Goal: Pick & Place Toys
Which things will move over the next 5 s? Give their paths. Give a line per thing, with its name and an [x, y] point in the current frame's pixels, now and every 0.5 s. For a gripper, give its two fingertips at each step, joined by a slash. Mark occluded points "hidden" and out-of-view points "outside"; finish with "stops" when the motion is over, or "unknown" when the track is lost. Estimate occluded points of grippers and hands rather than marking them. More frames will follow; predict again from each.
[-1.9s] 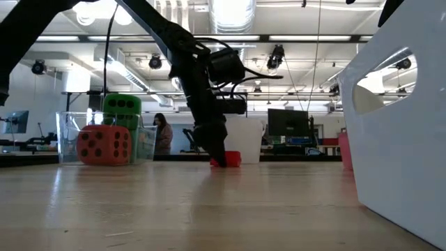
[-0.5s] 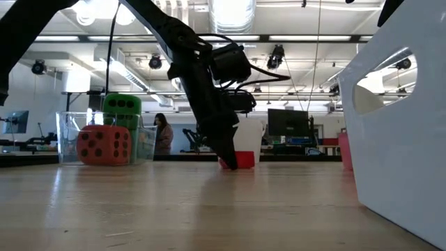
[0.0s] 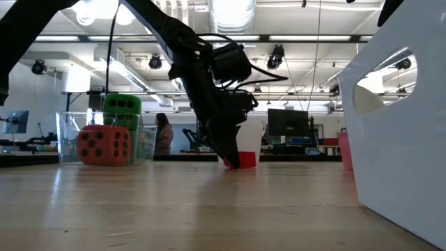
red toy block: [240, 160] [246, 150] [254, 59] [259, 23] [263, 1] [264, 0] hidden hidden hidden hidden [353, 4]
robot's left gripper: [232, 166]/[237, 168] [236, 160]/[241, 151] [246, 70]/[247, 47] [253, 1]/outside outside outside outside outside outside [256, 9]/outside outside
robot's right gripper: [355, 8]/[385, 29] [353, 5]/[380, 28] outside/[344, 20] outside/[317, 14] outside/[307, 17] outside/[293, 16] outside/[278, 1] outside outside outside [351, 3]/[351, 3]

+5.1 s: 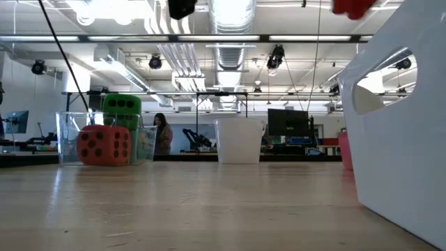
red toy block: [353, 4] [413, 68] hidden hidden hidden hidden hidden hidden hidden hidden hidden
robot's right gripper: [364, 12]/[364, 13] outside outside outside outside outside outside outside outside outside [436, 83]/[437, 84]

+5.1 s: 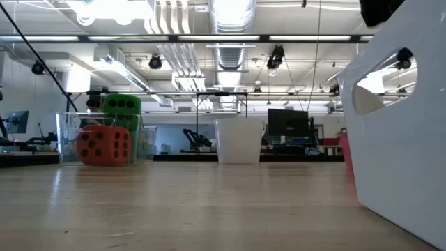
robot's left gripper: outside outside outside [127, 23]/[126, 20] [116, 39]/[115, 37] [110, 52]/[108, 50] [109, 52]/[108, 50] [112, 48]/[111, 46] [113, 59]/[111, 58] [116, 61]/[115, 60] [115, 65]/[114, 63]
robot's right gripper: [411, 67]/[412, 68] outside outside outside outside outside outside outside outside outside outside

